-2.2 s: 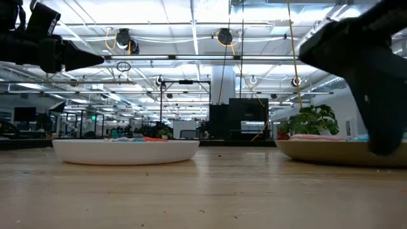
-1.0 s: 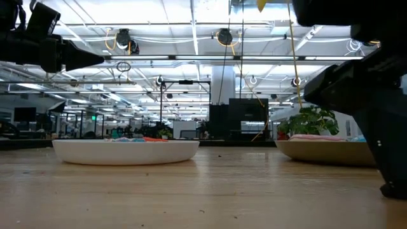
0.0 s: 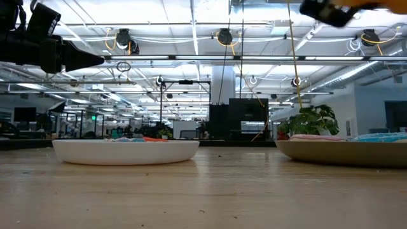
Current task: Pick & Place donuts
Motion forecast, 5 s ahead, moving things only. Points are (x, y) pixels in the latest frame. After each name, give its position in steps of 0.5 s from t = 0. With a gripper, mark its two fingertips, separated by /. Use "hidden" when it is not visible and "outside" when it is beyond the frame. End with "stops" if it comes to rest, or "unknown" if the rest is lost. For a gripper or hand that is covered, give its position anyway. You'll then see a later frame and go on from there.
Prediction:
chocolate frosted donut: (382, 1) (366, 53) (351, 105) (342, 137) (341, 140) stops
tan plate: (354, 153) (357, 153) (360, 153) stops
robot's right gripper: outside (300, 62)/(300, 63) (324, 135)/(324, 135) (324, 132)/(321, 135) (328, 112)/(324, 118) (307, 35)/(300, 44) (307, 19)/(307, 19) (328, 5)/(328, 5) (327, 35)/(327, 35) (323, 42)/(323, 42) (323, 44)/(323, 44)

